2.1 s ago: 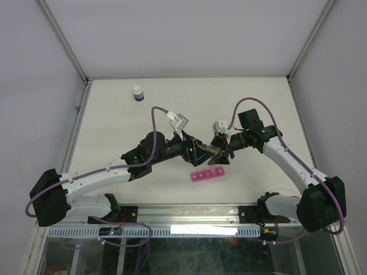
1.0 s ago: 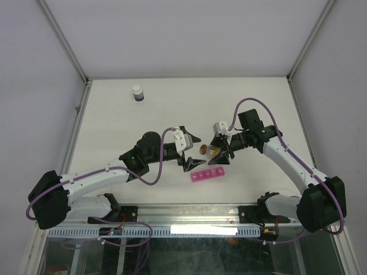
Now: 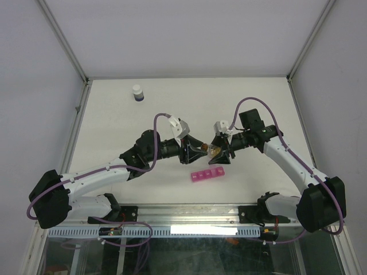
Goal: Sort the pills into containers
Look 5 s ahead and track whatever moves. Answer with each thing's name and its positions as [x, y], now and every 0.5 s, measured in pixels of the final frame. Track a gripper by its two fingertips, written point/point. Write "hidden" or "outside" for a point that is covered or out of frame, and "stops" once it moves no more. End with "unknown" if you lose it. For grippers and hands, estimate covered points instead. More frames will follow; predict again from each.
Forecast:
robot's left gripper: [204, 145]/[207, 152] [201, 142]/[212, 152] [191, 140]/[200, 161] [201, 138]/[206, 158] [204, 142]/[207, 155] [205, 145]/[207, 153] [202, 143]/[207, 146] [200, 144]/[205, 145] [199, 141]/[210, 143] [195, 141]/[206, 153] [198, 138]/[204, 158]

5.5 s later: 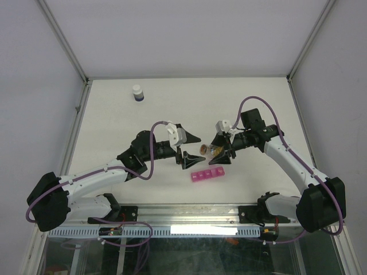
clear pill bottle: [214, 150] [214, 150] [214, 148] [213, 146] [213, 144] [217, 140] [232, 121] [261, 76] [280, 50] [242, 114] [234, 135]
orange bottle cap: [204, 150] [204, 149] [205, 146] [202, 141] hidden hidden hidden [148, 146] [148, 146] hidden hidden
robot's left gripper: [201, 141]/[206, 157] [205, 144]/[207, 152] [204, 143]/[207, 148] [200, 140]/[204, 141] [178, 137]/[183, 137] [148, 146]/[156, 144] [146, 140]/[165, 135] [162, 131]/[176, 134] [171, 128]/[181, 136] [178, 128]/[184, 146] [180, 121]/[189, 141]
robot's right gripper: [208, 162]/[206, 151] [209, 162]/[206, 151] [208, 160]/[206, 150] [208, 157]/[206, 146] [209, 156]/[207, 145] [211, 153]/[210, 143] [222, 127]/[225, 117] [252, 69]/[256, 58] [265, 57]/[268, 47] [231, 122]/[232, 110] [225, 153]/[225, 143]

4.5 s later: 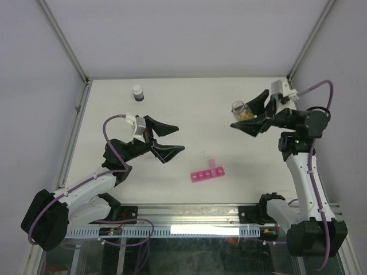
clear pill bottle: [243, 113] [234, 134] [228, 155] [228, 162] [227, 166] [227, 166] [226, 166] stops
robot's left gripper: [178, 127]/[184, 146] [180, 121]/[189, 141] stops
robot's right gripper: [231, 121]/[233, 109] [224, 153]/[225, 143] [227, 166]/[227, 155] [228, 172]/[227, 161] [228, 175]/[226, 165] stops

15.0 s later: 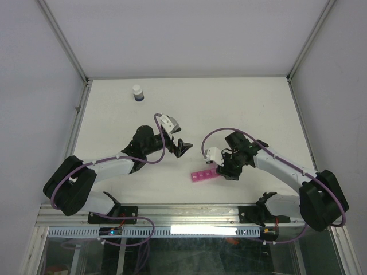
clear pill bottle: [221, 166] [221, 165] [222, 165] [222, 165] [222, 165] [222, 161] [219, 137] [219, 123] [226, 136] stops
robot's left gripper: [181, 129]/[192, 144] [181, 129]/[192, 145] [181, 129]/[192, 145] [181, 129]/[193, 144] [181, 129]/[193, 144] [181, 129]/[193, 144] [170, 122]/[183, 129] [149, 132]/[165, 129] [140, 143]/[156, 138] [142, 146]/[153, 144] [144, 145]/[152, 143]
robot's right gripper: [227, 178]/[227, 168] [227, 178]/[228, 167] [226, 178]/[227, 168] [226, 178]/[227, 168] [226, 178]/[227, 168] [225, 178]/[226, 168] [213, 141]/[217, 131] [212, 133]/[214, 122] [214, 143]/[216, 131] stops

